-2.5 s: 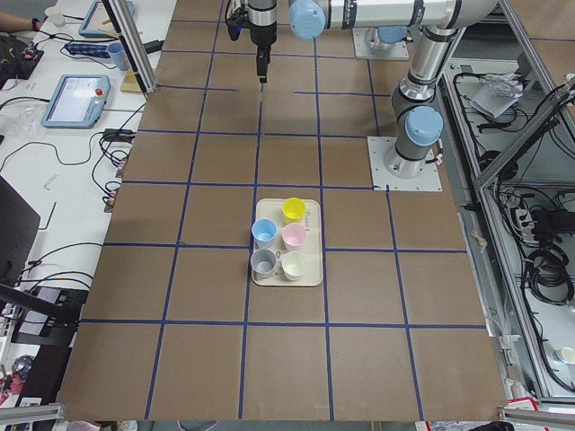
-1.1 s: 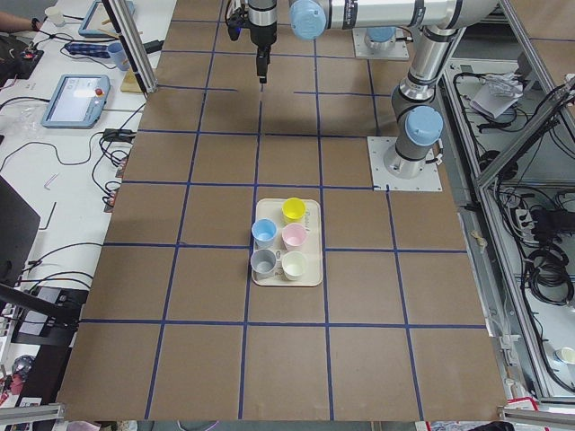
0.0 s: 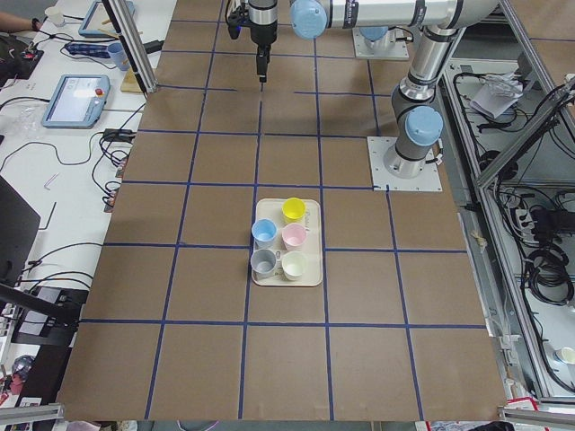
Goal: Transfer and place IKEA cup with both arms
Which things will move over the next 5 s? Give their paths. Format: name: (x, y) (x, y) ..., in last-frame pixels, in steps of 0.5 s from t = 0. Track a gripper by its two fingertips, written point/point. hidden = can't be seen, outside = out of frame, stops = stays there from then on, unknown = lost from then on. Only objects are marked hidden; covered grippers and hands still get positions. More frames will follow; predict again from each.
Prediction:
robot's left gripper: (263, 82)/(266, 64) (263, 83)/(265, 65) (262, 83)/(265, 65) (263, 83)/(265, 65) (263, 83)/(265, 64) (262, 77)/(265, 59) (262, 77)/(265, 59) (261, 78)/(264, 60) (261, 76)/(263, 57) (256, 58)/(257, 34) (251, 18)/outside

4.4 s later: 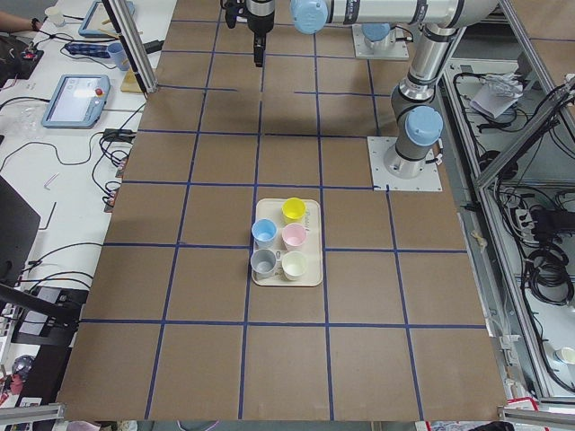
light blue cup: hidden hidden hidden hidden hidden hidden hidden hidden hidden (245, 16) (249, 46)
robot's left gripper: (258, 63)/(259, 40) (251, 27)/outside outside outside outside outside outside outside outside outside (240, 38)/(240, 36)

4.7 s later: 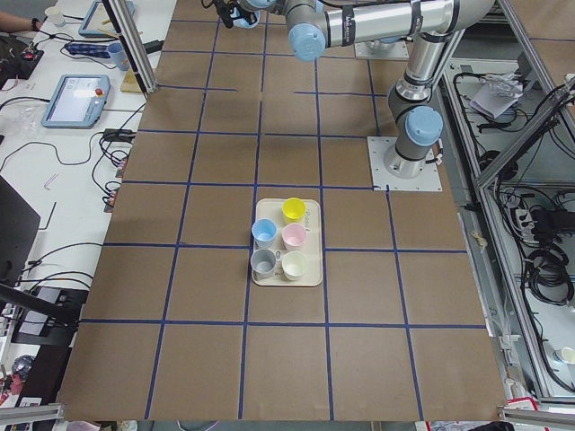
light blue cup: (245, 16) (251, 62) (257, 108) (261, 148) (262, 176) (263, 193) (266, 205) (270, 208) stops
robot's left gripper: (237, 6)/(236, 4) (245, 54)/(244, 53) (256, 103)/(256, 102) (264, 144)/(265, 143) (266, 176)/(267, 175) (268, 197)/(269, 196) (272, 204)/(272, 203) (272, 207)/(274, 201) (268, 202)/(273, 180) (249, 168)/(252, 144) (243, 113)/(246, 91)

